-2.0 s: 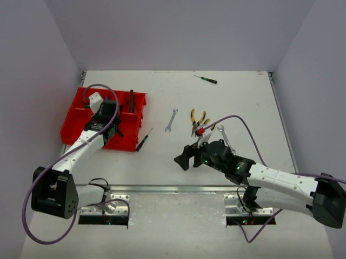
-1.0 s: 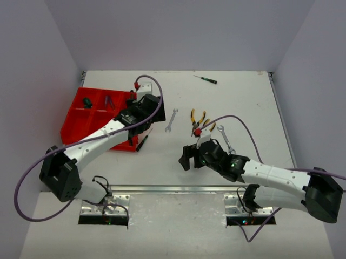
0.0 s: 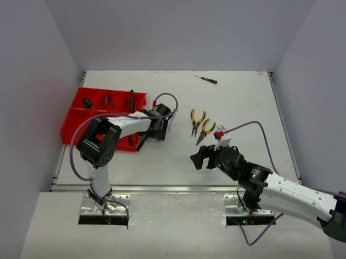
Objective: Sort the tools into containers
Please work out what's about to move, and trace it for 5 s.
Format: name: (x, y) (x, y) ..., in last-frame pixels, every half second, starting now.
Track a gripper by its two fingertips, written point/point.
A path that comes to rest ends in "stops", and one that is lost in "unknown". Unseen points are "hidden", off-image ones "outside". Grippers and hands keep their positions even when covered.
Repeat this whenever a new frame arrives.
black and green screwdriver: (144, 140) (148, 144) (153, 146) (155, 137) (153, 120) (150, 110) (149, 112) (148, 112) (149, 112) (155, 111) (163, 115)
left gripper: (150, 138)/(164, 140) (148, 138)/(161, 140) (153, 139)/(159, 140) (153, 134)/(157, 134) (149, 127)/(153, 125) (144, 122)/(153, 120) (152, 116)/(168, 115) (152, 112)/(168, 111) (149, 110)/(164, 110) (153, 112)/(160, 112) (154, 115)/(158, 115)

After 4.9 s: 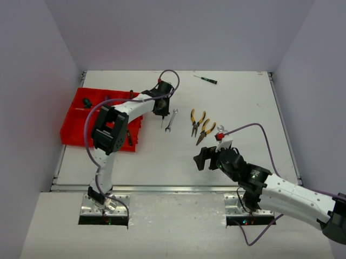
black and green screwdriver: (163, 115) hidden hidden hidden (123, 127) hidden hidden hidden hidden hidden hidden
black and green screwdriver: (207, 79) (207, 79) (207, 79) (207, 79) (207, 79) (207, 79) (207, 79) (207, 79) (206, 80) (200, 82) (177, 81)
left gripper: (162, 116)/(165, 116) (125, 111)/(129, 110) (124, 124)/(128, 121) (129, 127)/(142, 123) (130, 121)/(144, 117) (135, 139)/(143, 138) (137, 139)/(146, 137) (138, 140)/(149, 137) (139, 140)/(150, 138) (139, 140)/(150, 138) (145, 138)/(153, 128)
right gripper: (193, 158)/(200, 170) (194, 157)/(200, 170) (194, 158)/(201, 170) (194, 158)/(200, 171) (192, 149)/(203, 152) (195, 91)/(208, 97) (203, 95)/(212, 91) (211, 88)/(209, 78) (213, 86)/(214, 81) (206, 88)/(207, 84) (184, 89)/(185, 86)

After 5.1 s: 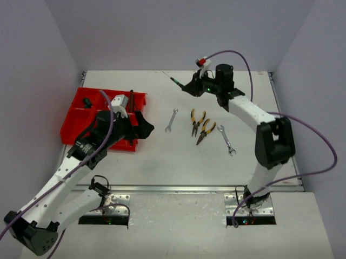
black and green screwdriver: (175, 81) (171, 98) (166, 114) (163, 124) hidden hidden (124, 135) (124, 135) (124, 135) (124, 135) hidden
yellow-handled needle-nose pliers: (205, 132) (205, 132) (205, 132) (205, 132) (205, 132) (205, 132) (205, 132) (205, 132) (205, 132) (205, 133) (203, 140)
left gripper: (145, 138)/(154, 127) (153, 132)/(159, 124) (161, 126)/(164, 122) (152, 121)/(155, 118) (120, 117)/(125, 114) (126, 122)/(137, 119) (130, 129)/(143, 122) (129, 139)/(136, 125) (134, 142)/(141, 129) (135, 142)/(141, 129) (136, 142)/(144, 129)
right gripper: (182, 90)/(184, 86) (177, 106)/(179, 103) (173, 122)/(173, 119) (175, 131)/(178, 132) (188, 127)/(199, 141) (192, 131)/(199, 142) (196, 131)/(202, 140) (196, 128)/(211, 133) (196, 133)/(213, 139) (201, 136)/(208, 138) (201, 144)/(206, 145)

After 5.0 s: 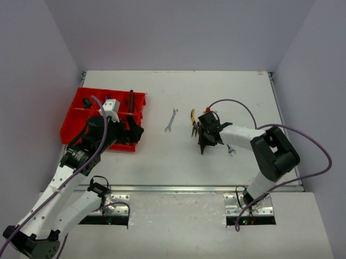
yellow-handled needle-nose pliers: (203, 140) (199, 146) (197, 147) (195, 147) (192, 148) (192, 149) (193, 153) (189, 152) (188, 155) stops
left gripper: (136, 142)/(144, 129) (144, 146)/(157, 138) (144, 145)/(157, 135) (144, 144)/(157, 133) (144, 142)/(158, 130) (143, 143)/(156, 132) (148, 149)/(162, 140) (156, 151)/(170, 141) (148, 140)/(160, 127) (137, 142)/(145, 127) (136, 145)/(143, 131)
right gripper: (201, 144)/(206, 145) (198, 152)/(204, 154) (196, 152)/(202, 154) (194, 152)/(199, 154) (192, 152)/(197, 154) (192, 155)/(197, 157) (194, 160)/(199, 162) (188, 156)/(194, 161) (189, 159)/(195, 163) (181, 148)/(190, 157) (188, 149)/(194, 149)

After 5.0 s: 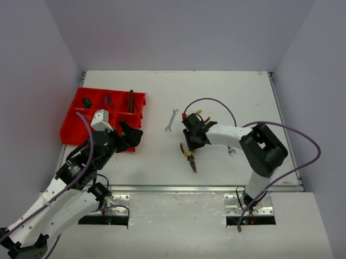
yellow-handled needle-nose pliers: (189, 156) (192, 158) (189, 151) (186, 147) (178, 140) (117, 116) hidden hidden hidden (78, 123) (79, 124)
left gripper: (136, 146)/(143, 132) (148, 150)/(157, 140) (163, 157)/(176, 150) (171, 147)/(180, 141) (172, 134)/(176, 130) (113, 113)/(117, 108) (85, 110)/(88, 106) (77, 111)/(80, 109) (73, 113)/(77, 110) (71, 109)/(77, 105) (60, 94)/(70, 82)
right gripper: (189, 149)/(195, 148) (192, 151)/(197, 151) (190, 142)/(193, 146) (187, 143)/(192, 149) (184, 144)/(192, 151) (197, 144)/(202, 153) (199, 147)/(205, 156) (196, 149)/(204, 158) stops

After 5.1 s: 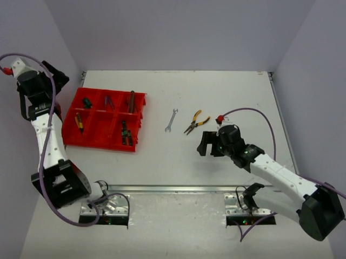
yellow-handled pliers: (196, 122) (196, 122) (196, 122) (198, 128) (194, 136) (179, 141) (173, 143) (165, 139) (141, 119) hidden hidden
left gripper: (58, 92)/(69, 79) (96, 122)/(101, 105) (111, 137)/(116, 120) (114, 140)/(119, 123) (123, 141)/(129, 127) (146, 144)/(156, 137) (163, 146)/(171, 140) (161, 137)/(165, 133) (138, 118)/(142, 113) (103, 113)/(107, 109) (77, 109)/(81, 106)
right gripper: (197, 149)/(203, 156) (195, 133)/(208, 138) (192, 118)/(211, 128) (197, 123)/(210, 131) (196, 132)/(201, 135) (180, 135)/(183, 138) (174, 138)/(177, 141) (174, 138)/(178, 143) (181, 140)/(188, 150) (189, 147)/(196, 157) (195, 153)/(201, 163)

